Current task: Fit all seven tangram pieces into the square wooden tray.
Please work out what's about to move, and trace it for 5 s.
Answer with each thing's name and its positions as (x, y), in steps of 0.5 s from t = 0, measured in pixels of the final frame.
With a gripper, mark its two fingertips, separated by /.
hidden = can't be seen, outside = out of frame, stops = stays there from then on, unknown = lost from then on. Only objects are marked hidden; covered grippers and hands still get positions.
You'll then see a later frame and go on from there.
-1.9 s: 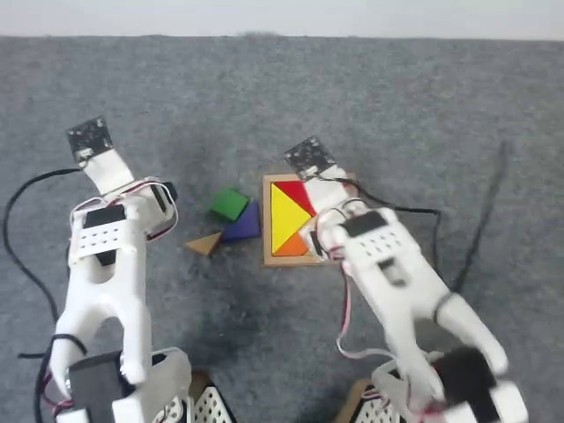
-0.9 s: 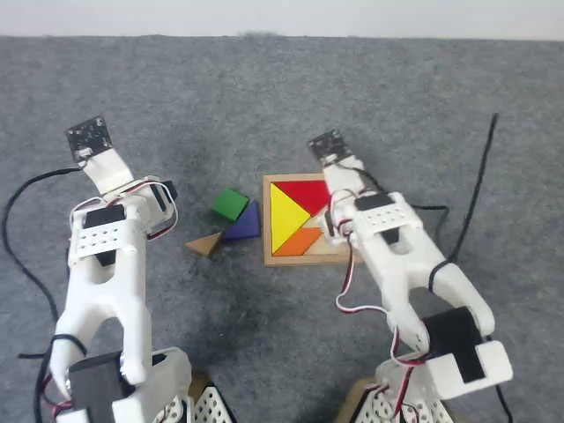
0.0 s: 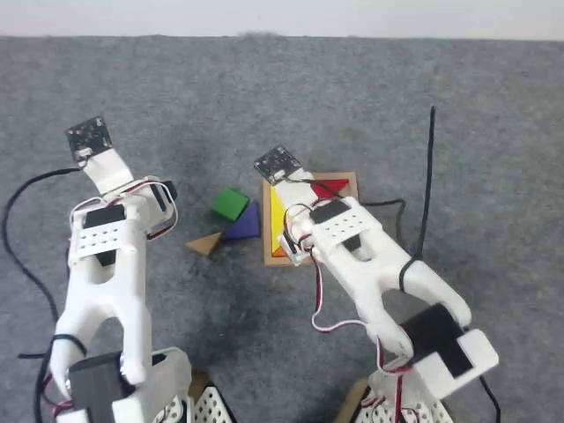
orange parallelogram: (299, 242) (334, 218) (341, 206) stops
small tan triangle: (205, 243) (205, 243) (205, 243) (205, 243) (205, 243) (205, 243) hidden hidden (211, 234) stops
left gripper: (174, 190)/(141, 204) (174, 190)/(141, 204) (174, 190)/(141, 204) (178, 197)/(145, 208) (202, 231)/(171, 225) (208, 256)/(183, 235) (215, 268)/(190, 242) (215, 264)/(195, 243) (211, 244)/(196, 230) (212, 233)/(196, 227) (214, 224)/(197, 227)
right gripper: (294, 248)/(309, 236) (331, 211)/(348, 204) (337, 191)/(355, 185) (352, 213)/(372, 206) (368, 245)/(390, 237) (372, 252)/(393, 245) stops

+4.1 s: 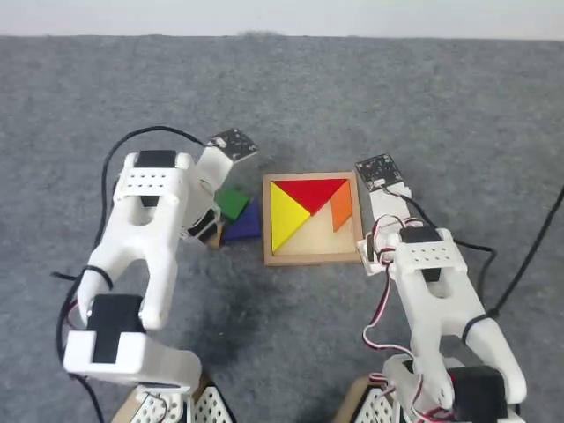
small tan triangle: (211, 234) (210, 232) (209, 230) (208, 229) (205, 230) (204, 230) hidden hidden hidden (324, 216) (325, 216)
left gripper: (210, 240)/(196, 226) (212, 231)/(196, 227) (214, 223)/(197, 227) (215, 222)/(196, 227) (212, 232)/(194, 226) (214, 235)/(197, 225) (221, 230)/(205, 220) (276, 217)/(261, 207) (333, 216)/(318, 207) (337, 211)/(319, 204) (344, 200)/(322, 194)

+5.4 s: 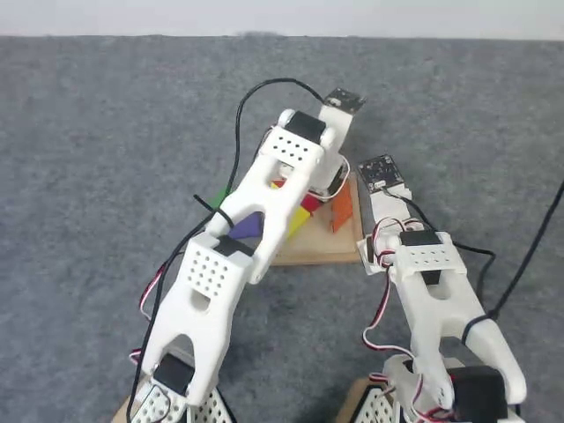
green square: (230, 201) (230, 201) hidden (230, 201) (228, 199) (225, 195) (222, 193) (219, 191) (216, 194) (229, 205) (303, 230)
left gripper: (332, 191)/(313, 185) (333, 186)/(313, 180) (298, 190)/(277, 183) (251, 207)/(226, 197) (235, 209)/(208, 199) (233, 198)/(209, 189) (234, 193)/(208, 184) (238, 194)/(207, 182) (235, 198)/(204, 183) (247, 212)/(218, 194) (322, 237)/(293, 219)

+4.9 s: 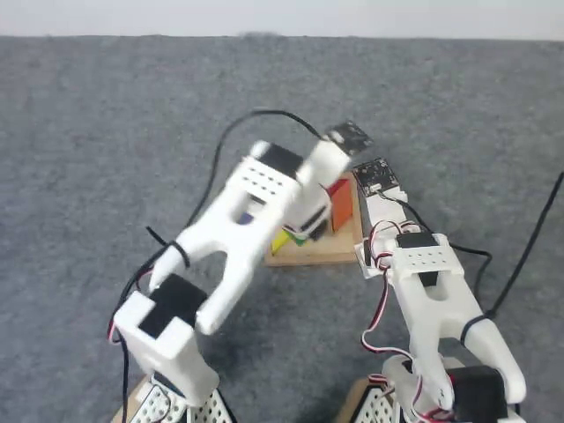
green square: (300, 229) (315, 234) (324, 243) (322, 244) (319, 239) (314, 235) stops
left gripper: (319, 235)/(290, 218) (336, 243)/(305, 222) (339, 248)/(310, 228) (334, 254)/(307, 231) (326, 256)/(299, 232) (316, 253)/(291, 230) (293, 237)/(264, 221) (248, 229)/(213, 222) (238, 228)/(202, 223) stops
right gripper: (370, 257)/(391, 249) (370, 257)/(391, 249) (370, 257)/(391, 249) (371, 258)/(392, 250) (371, 258)/(392, 250) (370, 258)/(392, 250) (370, 257)/(391, 249) (399, 229)/(420, 225) (398, 232)/(418, 224) (389, 244)/(407, 230) (387, 251)/(405, 235)

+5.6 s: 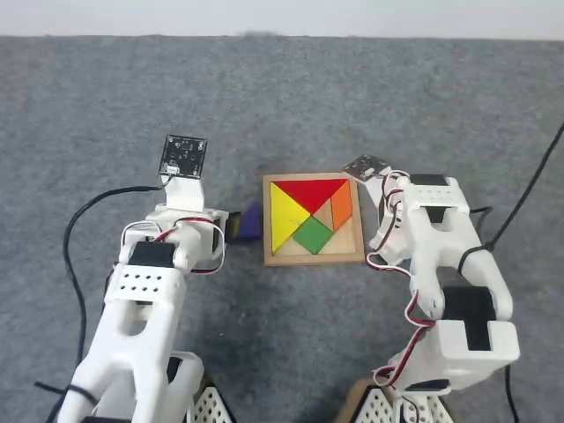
small light blue triangle: hidden (397, 239) (386, 240) (389, 235) (395, 236) (356, 218) (297, 235) hidden hidden (288, 248) (290, 248)
left gripper: (238, 228)/(202, 223) (238, 228)/(202, 223) (238, 228)/(202, 223) (238, 228)/(202, 223) (238, 228)/(202, 223) (196, 218)/(161, 221) (116, 228)/(83, 240) (108, 226)/(77, 240) stops
right gripper: (388, 258)/(405, 242) (389, 240)/(404, 226) (365, 230)/(381, 218) (375, 227)/(395, 218) (386, 234)/(405, 226) (347, 219)/(364, 208) (290, 242)/(300, 225) (291, 249)/(296, 231) (290, 248)/(296, 230) (289, 247)/(295, 229) (286, 238)/(294, 222)

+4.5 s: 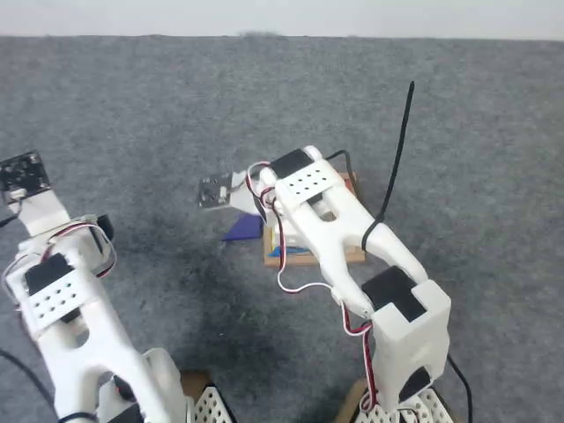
left gripper: (108, 226)/(77, 240) (108, 226)/(77, 240) (108, 226)/(77, 240) (108, 226)/(77, 240) (108, 226)/(77, 240) (108, 226)/(77, 240) (108, 226)/(77, 240) (163, 232)/(126, 234) (248, 228)/(215, 218) (266, 249)/(237, 227) (264, 245)/(234, 224)
right gripper: (289, 247)/(295, 229) (286, 238)/(294, 222) (287, 247)/(296, 231) (288, 246)/(296, 230) (287, 243)/(296, 228) (284, 238)/(294, 224) (285, 225)/(297, 211) (385, 221)/(407, 217) (425, 269)/(446, 271) (423, 274)/(444, 276) (423, 274)/(444, 276)

